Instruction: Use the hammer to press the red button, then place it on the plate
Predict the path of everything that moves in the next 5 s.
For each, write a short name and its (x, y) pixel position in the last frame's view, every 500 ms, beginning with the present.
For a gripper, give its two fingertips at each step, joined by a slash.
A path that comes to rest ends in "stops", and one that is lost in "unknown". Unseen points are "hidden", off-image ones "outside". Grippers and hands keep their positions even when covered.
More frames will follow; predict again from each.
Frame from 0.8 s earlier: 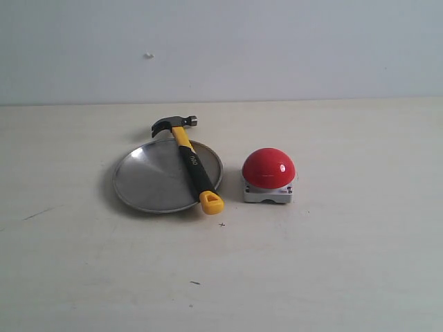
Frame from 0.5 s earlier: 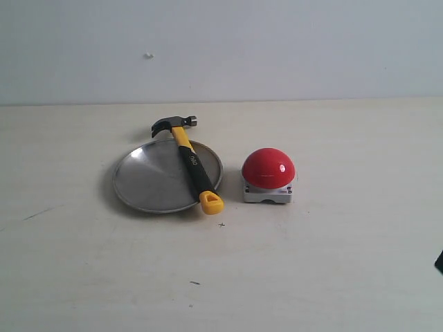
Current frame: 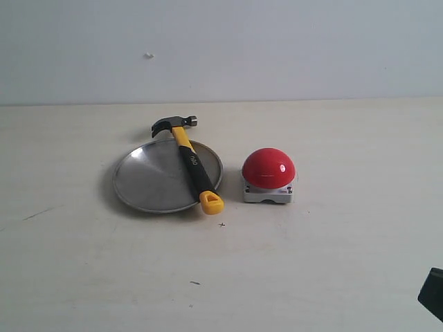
robot's right gripper: (419, 288)/(419, 288) outside outside outside outside stops

